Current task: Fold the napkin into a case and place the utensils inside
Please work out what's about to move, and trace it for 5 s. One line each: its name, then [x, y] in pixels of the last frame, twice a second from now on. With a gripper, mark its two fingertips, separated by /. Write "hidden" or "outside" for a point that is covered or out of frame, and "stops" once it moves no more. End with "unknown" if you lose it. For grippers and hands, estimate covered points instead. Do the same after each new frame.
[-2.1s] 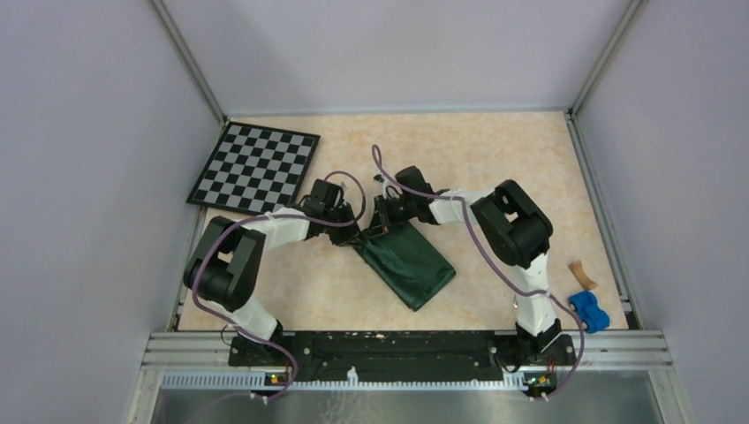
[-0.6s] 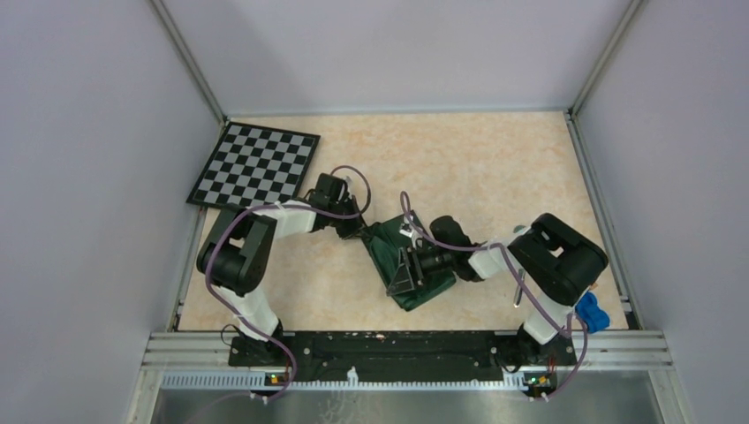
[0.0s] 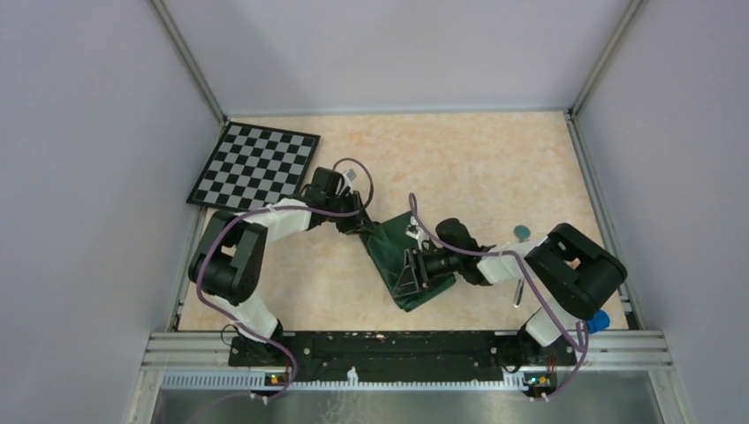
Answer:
robot's left gripper: [373, 231]/[376, 229] [381, 227]/[381, 227] [382, 225]/[383, 225] [379, 213]/[396, 209] [383, 225]/[403, 226] [395, 278]/[423, 288] [411, 291]/[433, 302] [418, 293]/[421, 294] [410, 291]/[410, 291] stops
robot's right gripper: [392, 294]/[399, 292] [394, 299]/[401, 298] [388, 303]/[395, 301] [428, 249]/[442, 251] [435, 275]/[438, 275] [441, 261]/[459, 269] [453, 260]/[471, 268] [447, 262]/[466, 270] [432, 253]/[447, 262] [415, 249]/[424, 258] [415, 247]/[424, 255]

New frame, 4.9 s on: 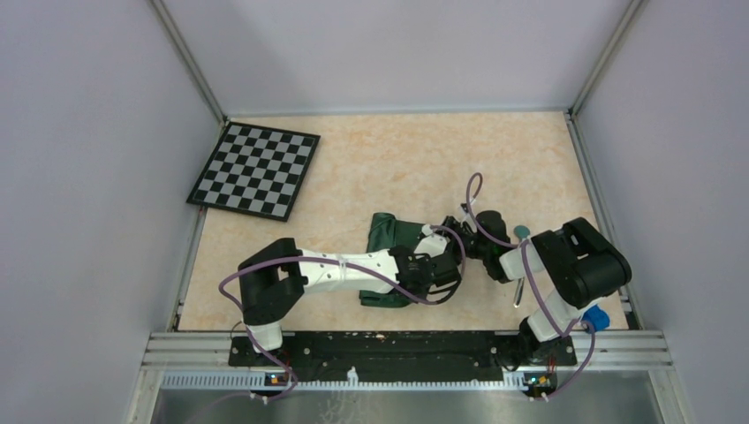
robot's left gripper: [412, 292]/[412, 292] [412, 292]/[412, 292] [413, 293]/[413, 293] [414, 290]/[431, 297] [394, 239]/[401, 238] [391, 236]/[391, 236] [397, 235]/[397, 235] [395, 239]/[396, 239] [378, 235]/[386, 233] [381, 246]/[381, 246] [372, 248]/[384, 246]
robot's right gripper: [415, 247]/[424, 255] [416, 250]/[424, 259] [416, 247]/[422, 254] [421, 250]/[421, 250] [420, 247]/[420, 247] [423, 239]/[423, 239] [407, 236]/[407, 236] [395, 232]/[395, 232] [396, 236]/[396, 236] [387, 240]/[387, 240] [384, 241]/[384, 241]

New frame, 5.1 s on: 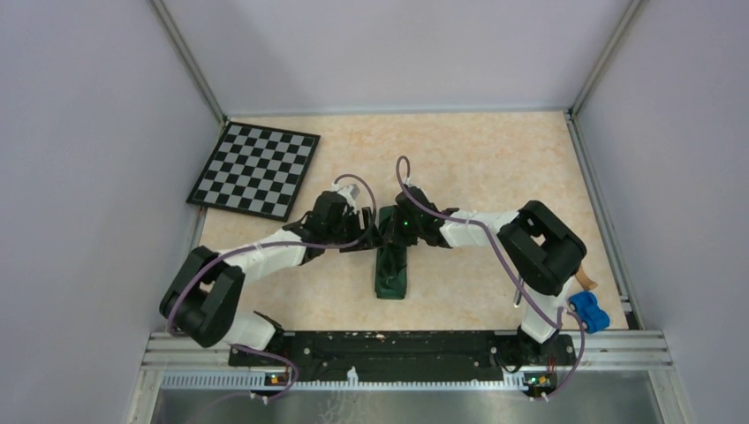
dark green napkin: [392, 253] [391, 253] [391, 255] [393, 261] [400, 267] stops
robot's left gripper: [367, 246]/[385, 243] [372, 264]/[393, 263] [379, 266]/[381, 266] [384, 277]/[385, 276] [390, 283]/[400, 279] [368, 252]/[379, 248] [383, 243]/[383, 243] [384, 242]/[384, 242] [383, 238]/[383, 238] [384, 239]/[384, 239] [375, 238]/[386, 235]
robot's right gripper: [384, 241]/[384, 241] [383, 240]/[383, 240] [372, 235]/[389, 238] [398, 253]/[415, 255] [396, 245]/[408, 245] [394, 235]/[404, 234] [393, 238]/[393, 238] [383, 241]/[389, 239] [382, 244]/[390, 240] [379, 247]/[388, 242] [386, 245]/[386, 245]

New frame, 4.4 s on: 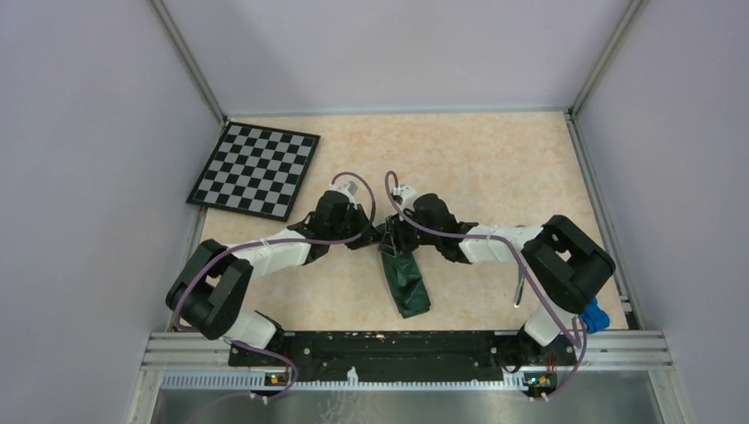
robot's left gripper: [384, 239]/[384, 239] [381, 238]/[385, 237] [361, 233]/[374, 231] [366, 238]/[377, 240] [374, 231]/[387, 235] [376, 231]/[382, 233] [381, 232]/[381, 232] [381, 238]/[381, 238] stops
robot's right gripper: [379, 247]/[387, 242] [385, 245]/[385, 245] [389, 247]/[389, 247] [393, 244]/[393, 244] [393, 245]/[393, 245] [395, 247]/[395, 247] [392, 248]/[392, 248] [384, 248]/[395, 246] stops

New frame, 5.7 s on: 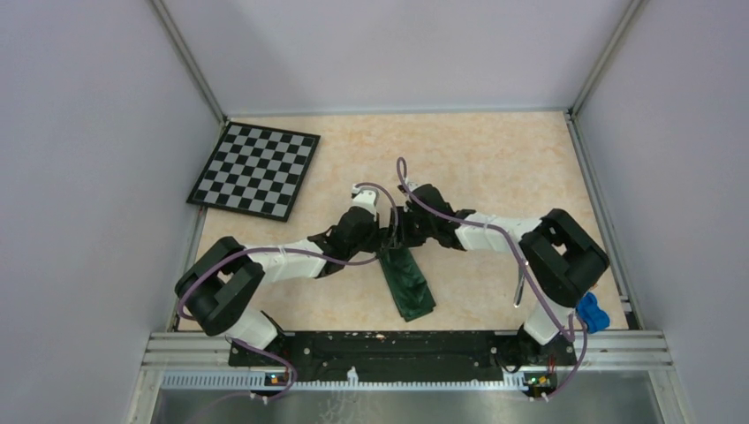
robot's left gripper: [380, 235]/[380, 235] [381, 234]/[381, 234] [379, 234]/[379, 234] [381, 236]/[381, 236] [378, 238]/[378, 238] [378, 237]/[378, 237] [378, 237]/[378, 237] [369, 237]/[376, 238] [361, 230]/[362, 230] [370, 237]/[370, 237] [360, 239]/[373, 238]
robot's right gripper: [384, 244]/[393, 243] [384, 240]/[386, 240] [381, 241]/[386, 242] [383, 244]/[383, 244] [383, 241]/[386, 242] [385, 241]/[385, 241] [378, 242]/[379, 243] [369, 239]/[370, 240] [376, 241]/[376, 241] [372, 240]/[372, 240] [378, 241]/[389, 236]

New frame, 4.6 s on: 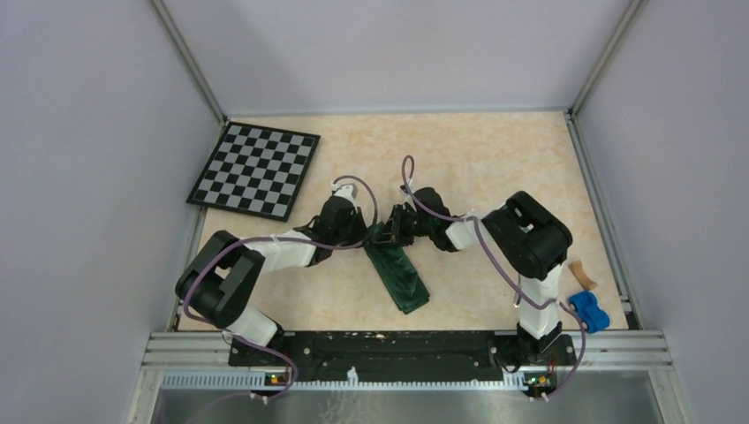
robot's left gripper: [369, 237]/[371, 237] [360, 241]/[373, 239] [368, 276]/[375, 271] [376, 272]/[376, 272] [376, 273]/[376, 273] [365, 261]/[366, 260] [372, 238]/[372, 238] [367, 244]/[367, 244] [369, 242]/[369, 242] [369, 235]/[375, 234] [351, 214]/[356, 213]
robot's right gripper: [373, 241]/[374, 241] [380, 248]/[391, 242] [383, 268]/[393, 258] [387, 270]/[390, 267] [378, 271]/[378, 271] [376, 275]/[380, 272] [379, 271]/[384, 268] [382, 273]/[390, 268] [394, 288]/[398, 286] [389, 272]/[396, 269] [372, 240]/[372, 240]

